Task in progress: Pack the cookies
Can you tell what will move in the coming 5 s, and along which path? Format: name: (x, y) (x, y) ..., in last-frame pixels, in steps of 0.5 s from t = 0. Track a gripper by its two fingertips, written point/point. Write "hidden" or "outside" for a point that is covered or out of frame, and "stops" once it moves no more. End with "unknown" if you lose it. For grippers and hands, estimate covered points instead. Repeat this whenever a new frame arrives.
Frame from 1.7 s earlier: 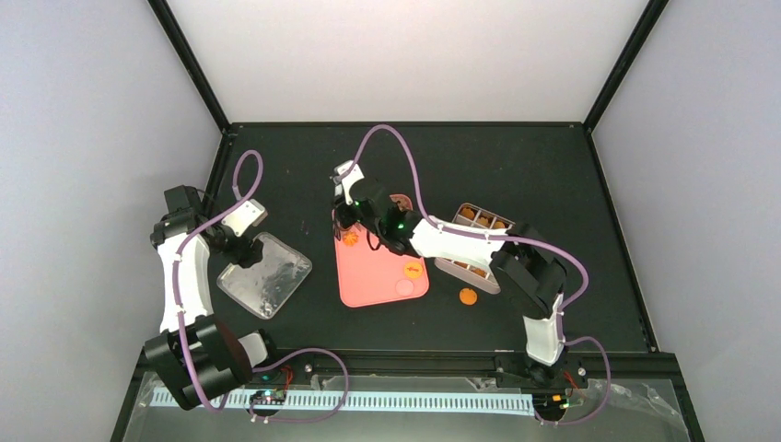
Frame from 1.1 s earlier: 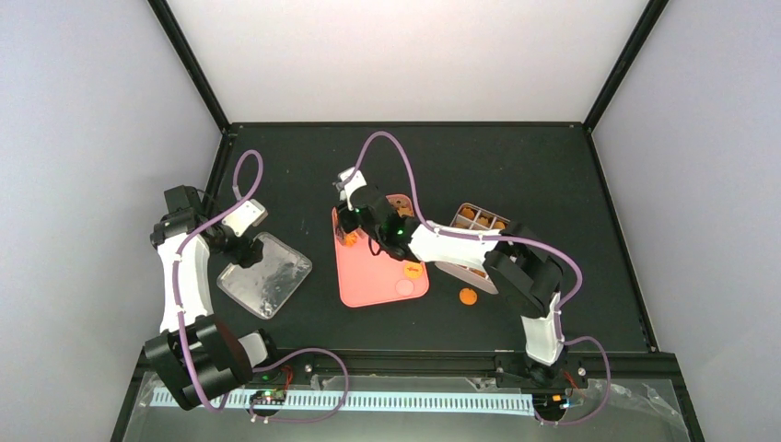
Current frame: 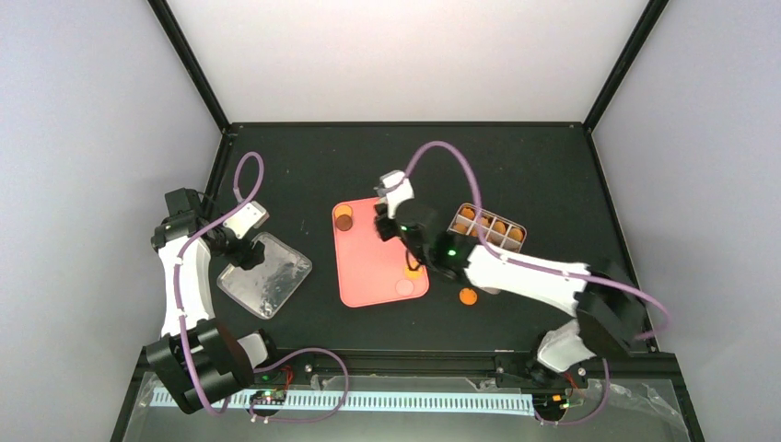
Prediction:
metal tongs: (388, 230) (456, 257) (494, 274) (494, 272) (494, 267) (497, 262) (493, 262) (486, 262) (485, 261) (488, 257) (490, 254)
robot's right gripper: (376, 197)/(387, 192) (483, 219)/(496, 218) (502, 238)/(515, 238) (499, 235)/(519, 235) (502, 231)/(516, 231) (503, 225)/(512, 225) (500, 214)/(512, 213) (484, 230)/(501, 226) (481, 229)/(498, 225) (487, 225)/(501, 222) (493, 221)/(499, 220)

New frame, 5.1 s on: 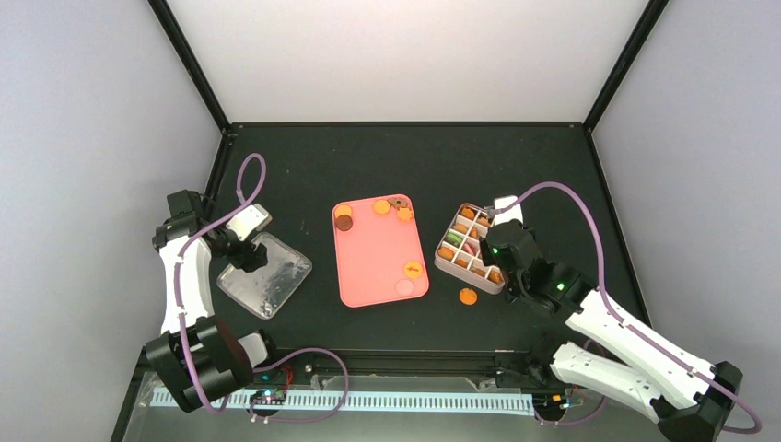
pink tin lid with rabbit picture: (264, 275) (264, 275) (264, 275) (264, 275) (264, 275) (264, 275) (264, 275) (264, 275) (266, 274) (267, 267) (270, 258)
metal tongs: (491, 254) (494, 248) (496, 243) (494, 242) (492, 242) (483, 240) (439, 241) (391, 248) (384, 249) stops
round orange cookie: (412, 270) (412, 270) (412, 270) (412, 270) (412, 270) (412, 270) (408, 272) (398, 276) stops
robot's left gripper: (250, 231)/(272, 252) (248, 235)/(271, 257) (252, 243)/(273, 267) (252, 244)/(272, 268) (252, 244)/(272, 268) (252, 244)/(272, 267) (271, 264)/(287, 289) (287, 276)/(299, 300) (293, 271)/(301, 288) (300, 275)/(301, 276) (289, 266)/(289, 266)
robot's right gripper: (493, 222)/(499, 220) (480, 202)/(493, 199) (497, 210)/(515, 208) (490, 217)/(508, 214) (494, 217)/(506, 215) (491, 210)/(502, 208) (402, 207)/(410, 204) (383, 220)/(396, 220) (381, 216)/(403, 219) (395, 202)/(421, 202) (403, 213)/(427, 203)

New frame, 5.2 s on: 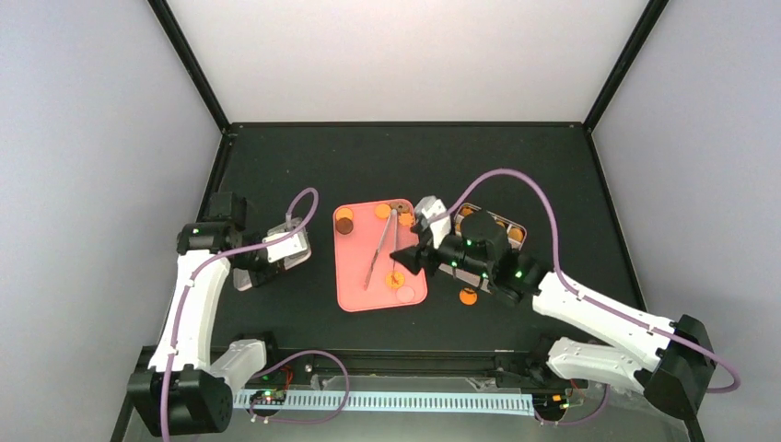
pink tin lid with rabbit picture: (271, 255) (300, 267) (322, 278) (332, 283) (341, 276) (398, 234) (464, 203) (470, 222) (470, 229) (458, 237) (439, 230)
robot's left gripper: (290, 264)/(290, 265) (315, 283)/(315, 284) (324, 295)/(323, 296) (327, 304)/(326, 304) (326, 286)/(325, 300) (295, 188)/(320, 230) (319, 211)/(336, 251) (329, 233)/(340, 273) (331, 237)/(341, 277) stops
robot's right gripper: (389, 246)/(408, 220) (359, 303)/(363, 262) (344, 297)/(345, 260) (335, 297)/(334, 272) (336, 288)/(336, 284) (385, 196)/(388, 194) (479, 198)/(481, 199) (491, 213)/(493, 215) (493, 224)/(496, 227) (493, 235)/(508, 248) (503, 230)/(524, 244)

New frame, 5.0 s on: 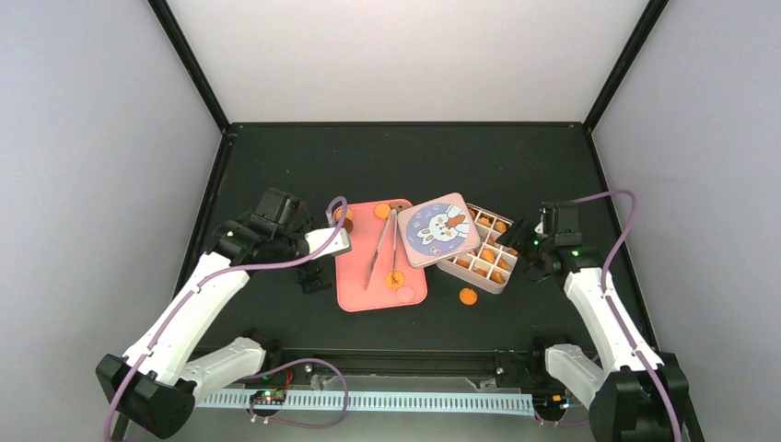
pink tin lid with rabbit picture: (438, 230) (439, 230) (440, 230) (434, 232) (430, 234) (429, 232) (443, 227) (482, 233) (486, 239) (531, 243) (578, 247)
compartmented cookie tin: (480, 248) (480, 248) (480, 248) (480, 248) (480, 248) (480, 248) (480, 248) (499, 254) (515, 260) stops
orange swirl cookie: (495, 277) (495, 277) (495, 277) (495, 277) (495, 277) (495, 277) (495, 277) (522, 278) (539, 288) stops
round brown cookie: (344, 226) (344, 226) (344, 226) (344, 226) (344, 226) (344, 226) (359, 221) (374, 217) hidden hidden (375, 217)
robot's left gripper: (332, 240)/(341, 280) (359, 218)/(367, 252) (400, 216)/(404, 244) (404, 221)/(407, 246) (408, 225)/(410, 248) (409, 225)/(410, 248) (407, 225)/(408, 252) (408, 215)/(409, 244) (428, 232)/(427, 260) (440, 222)/(441, 250) (447, 219)/(449, 246)
robot's right gripper: (503, 230)/(525, 244) (484, 223)/(504, 233) (470, 227)/(487, 235) (467, 225)/(478, 231) (463, 224)/(470, 230) (452, 228)/(459, 234) (465, 216)/(467, 217) (508, 228)/(510, 229) (514, 242)/(516, 244) (534, 196)/(535, 197) (598, 207)/(600, 208)

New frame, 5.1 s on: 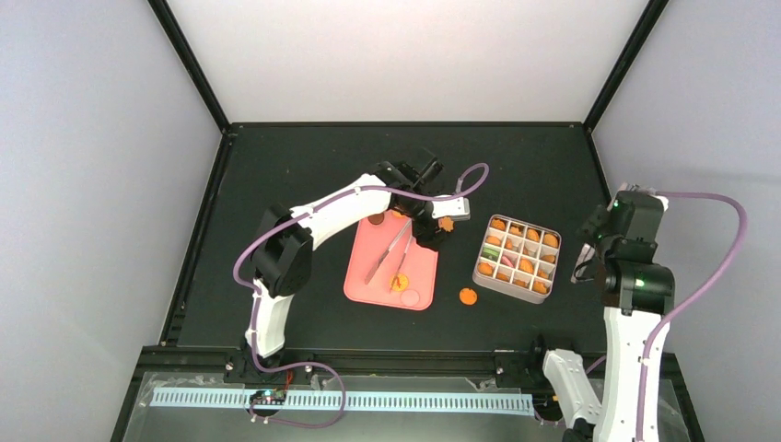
pink tin lid with rabbit picture: (591, 248) (562, 255) (528, 231) (515, 212) (493, 191) (470, 207) (469, 214) (473, 221) (478, 228) (482, 234) (481, 234)
compartmented cookie tin: (516, 259) (512, 257) (481, 244) (470, 242) stops
orange swirl cookie: (539, 287) (535, 285) (503, 271) (495, 265) (495, 265) (495, 265) (495, 265) hidden hidden hidden hidden
orange flower cookie: (447, 223) (446, 223) (442, 221) (432, 217) (432, 217) (432, 217) hidden hidden hidden hidden hidden
robot's left gripper: (447, 220)/(448, 247) (428, 218)/(431, 244) (410, 211)/(415, 237) (406, 209)/(411, 235) (406, 210)/(413, 235) (407, 209)/(414, 234) (417, 222)/(422, 247) (425, 216)/(431, 241) (426, 217)/(433, 241) (426, 221)/(432, 245) (427, 222)/(433, 248)
robot's right gripper: (604, 218)/(606, 219) (568, 233)/(570, 234) (536, 214)/(537, 214) (528, 194)/(529, 195) (516, 180)/(517, 180) (493, 195)/(494, 196) (497, 205)/(497, 205) (502, 228)/(505, 231) (502, 243)/(514, 254) (506, 248)/(524, 262) (517, 235)/(539, 249)

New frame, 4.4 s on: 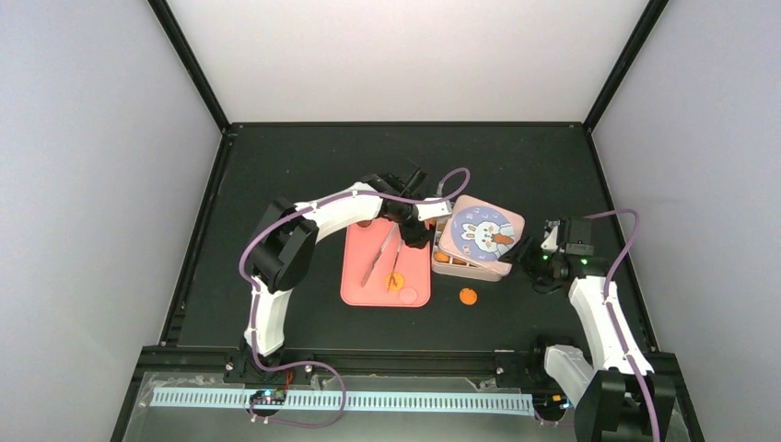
pink tin lid with rabbit picture: (482, 234) (482, 234) (481, 234) (481, 234) (481, 234) (481, 234) (477, 234) (469, 235) stops
robot's left gripper: (426, 219)/(432, 244) (428, 222)/(433, 248) (421, 220)/(426, 245) (416, 219)/(422, 242) (418, 217)/(424, 239) (414, 221)/(419, 243) (409, 219)/(415, 241) (410, 219)/(415, 241) (415, 214)/(421, 237) (431, 209)/(438, 232) (425, 222)/(431, 244)
robot's right gripper: (506, 249)/(523, 263) (515, 239)/(537, 253) (512, 221)/(535, 236) (484, 212)/(510, 221) (479, 203)/(506, 210) (515, 191)/(543, 205) (498, 200)/(523, 216) (488, 200)/(512, 214) (482, 204)/(507, 217) stops

